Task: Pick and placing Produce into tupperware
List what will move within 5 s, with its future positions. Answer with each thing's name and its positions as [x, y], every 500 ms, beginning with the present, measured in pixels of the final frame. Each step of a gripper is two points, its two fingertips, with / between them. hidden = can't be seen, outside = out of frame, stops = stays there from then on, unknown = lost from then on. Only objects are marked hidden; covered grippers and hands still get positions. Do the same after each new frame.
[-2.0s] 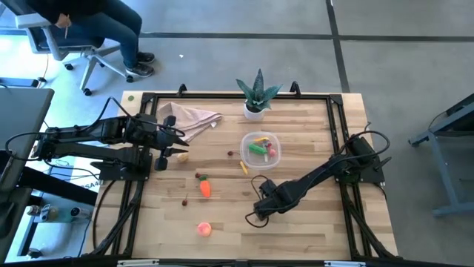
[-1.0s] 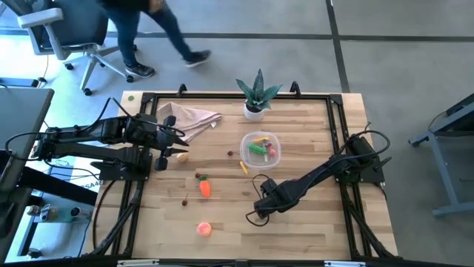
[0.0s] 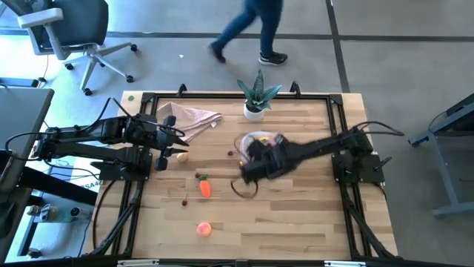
robot's right gripper: [261, 154]/[263, 152] [274, 146]/[276, 144] [269, 148]/[271, 146] [266, 149]/[269, 146] [268, 149]/[272, 145] [272, 142]/[276, 137] [295, 144]/[300, 140] [276, 180]/[277, 175] [287, 141]/[288, 136] [301, 140]/[301, 138] [295, 146]/[295, 144]

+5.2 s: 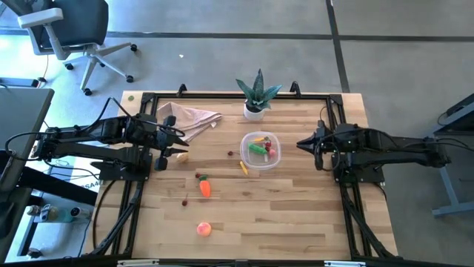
robot's left gripper: [189, 147]/[188, 151] [189, 147]/[188, 151] [189, 142]/[189, 147] [195, 146]/[194, 150] [197, 139]/[196, 143] [183, 132]/[184, 135] [180, 145]/[181, 148] [177, 154]/[178, 157] [177, 149]/[181, 157] [177, 150]/[182, 160] [181, 151]/[186, 162]

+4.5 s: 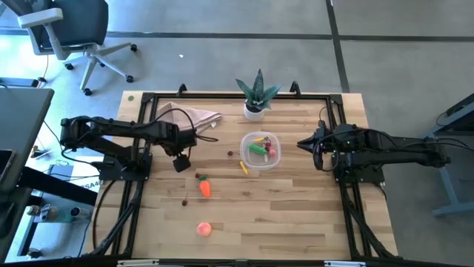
beige toy potato: hidden hidden hidden hidden hidden hidden hidden [233, 139] [245, 146] hidden hidden
robot's left gripper: [177, 150]/[182, 160] [181, 151]/[186, 162] [181, 153]/[186, 164] [182, 151]/[187, 162] [183, 153]/[186, 160] [183, 153]/[186, 160] [192, 151]/[194, 158] [225, 137]/[226, 145] [250, 144]/[250, 153] [260, 151]/[260, 159] [257, 151]/[257, 159]

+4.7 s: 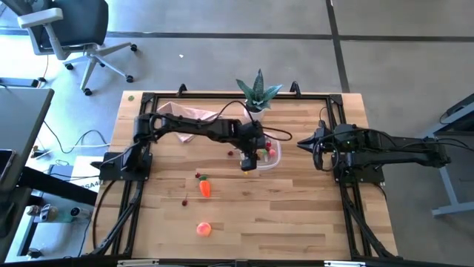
robot's left gripper: [260, 152]/[260, 159] [257, 151]/[257, 159] [256, 155]/[256, 163] [256, 154]/[256, 163] [254, 151]/[254, 161] [232, 151]/[232, 161] [223, 153]/[222, 162] [228, 147]/[228, 156] stops

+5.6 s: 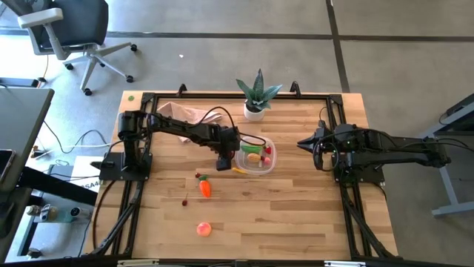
robot's left gripper: [230, 150]/[231, 157] [230, 151]/[231, 158] [230, 153]/[231, 156] [229, 152]/[229, 155] [228, 143]/[228, 146] [243, 147]/[243, 150] [248, 150]/[248, 153] stops

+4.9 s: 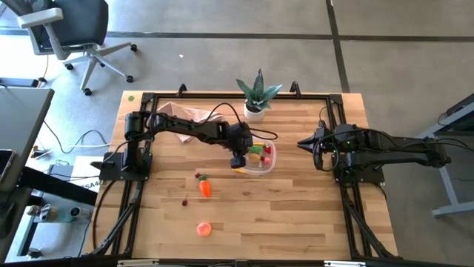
robot's left gripper: [247, 149]/[247, 152] [247, 149]/[248, 153] [248, 143]/[248, 151] [234, 156]/[233, 163] [228, 173]/[227, 180] [233, 170]/[232, 177] [236, 170]/[236, 177] [238, 169]/[237, 176] [241, 166]/[241, 173] [239, 170]/[239, 176] [237, 168]/[237, 174]

